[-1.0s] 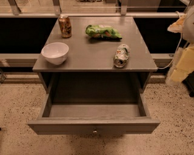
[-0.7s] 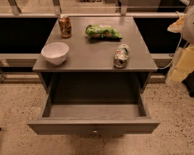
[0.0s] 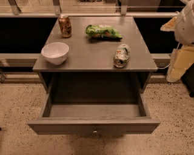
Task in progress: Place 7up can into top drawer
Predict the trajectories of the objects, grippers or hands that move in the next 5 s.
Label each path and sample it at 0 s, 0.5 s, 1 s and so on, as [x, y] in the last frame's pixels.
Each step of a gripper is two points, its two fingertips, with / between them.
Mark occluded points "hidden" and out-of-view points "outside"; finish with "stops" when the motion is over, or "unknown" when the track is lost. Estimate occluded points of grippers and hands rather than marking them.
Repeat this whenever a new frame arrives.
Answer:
green and silver 7up can: [122, 56] [122, 56] [122, 56] [122, 56] [122, 56] [122, 56] [122, 56] [120, 56] [122, 58] [128, 72] [129, 82]
robot gripper: [161, 29]/[169, 81] [151, 31]/[167, 78] [142, 32]/[164, 76] [125, 30]/[151, 67] [112, 28]/[141, 59] [107, 37]/[137, 60] [109, 48]/[134, 63] [110, 51]/[129, 63] [115, 53]/[129, 65] [124, 65]/[133, 82] [128, 76]/[133, 92]

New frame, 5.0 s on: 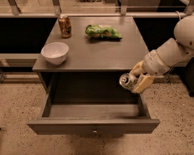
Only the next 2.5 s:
green and silver 7up can: [129, 82] [129, 84] [126, 89] [127, 90] [128, 92] [129, 93]
robot gripper: [128, 76]/[133, 92] [128, 77]/[131, 93] [125, 80]/[125, 97] [126, 82]/[125, 98] [127, 85]/[125, 99] [128, 87]/[125, 100]

